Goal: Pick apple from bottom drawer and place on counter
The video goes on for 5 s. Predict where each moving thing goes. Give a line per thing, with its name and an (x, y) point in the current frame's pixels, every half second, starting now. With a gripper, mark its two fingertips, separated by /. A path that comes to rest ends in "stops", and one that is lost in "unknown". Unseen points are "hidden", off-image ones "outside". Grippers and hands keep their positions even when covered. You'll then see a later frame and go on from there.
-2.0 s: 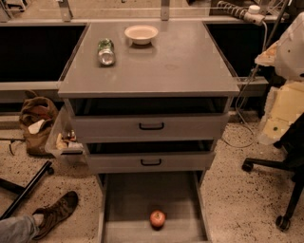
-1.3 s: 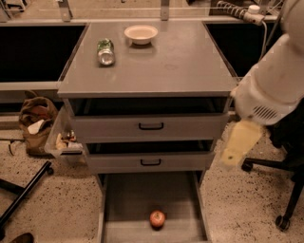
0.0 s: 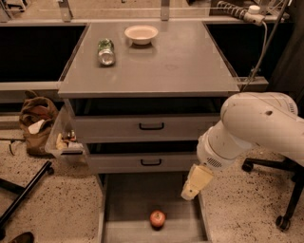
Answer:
robot gripper: (185, 198)/(198, 142) (181, 208)/(194, 158) (177, 219)/(191, 173) (174, 226)/(188, 183) (171, 228)/(185, 186) (162, 232)/(177, 194) (155, 239)/(169, 204) (154, 238)/(167, 204) (148, 236)/(163, 203) (143, 237)/(160, 205) (142, 234)/(159, 204)

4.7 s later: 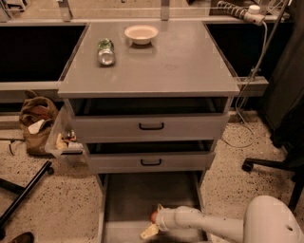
red apple: (157, 218) (157, 218) (158, 218) (158, 218) (158, 218) (155, 221) (155, 221) (162, 209) (166, 191) (166, 183) (170, 176)
robot gripper: (142, 237)/(159, 206) (142, 233)/(159, 203) (143, 232)/(160, 203) (144, 233)/(160, 204) (146, 235)/(161, 206) (145, 232)/(157, 212) (147, 229)/(155, 214) (153, 216)/(161, 202) (157, 198)/(165, 184) (157, 190)/(165, 176) (161, 183)/(169, 168)

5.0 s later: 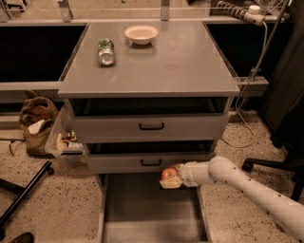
red apple: (170, 176) (179, 164) (186, 146) (186, 145) (187, 126) (186, 99) (181, 72) (170, 64) (165, 62) (163, 64) (162, 64)
robot gripper: (161, 183)/(169, 168) (168, 172)/(177, 155) (174, 154)/(183, 136) (174, 153)/(183, 135) (175, 135)/(183, 115) (174, 110)/(182, 88) (170, 84)/(178, 61) (159, 74)/(167, 54) (154, 71)/(162, 53) (151, 72)/(160, 55) (151, 72)/(159, 55)

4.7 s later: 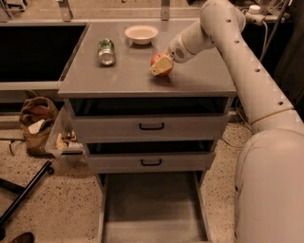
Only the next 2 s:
robot gripper: (151, 72)/(159, 55) (151, 72)/(159, 55) (151, 72)/(160, 55) (152, 79)/(164, 48) (159, 75)/(172, 44)

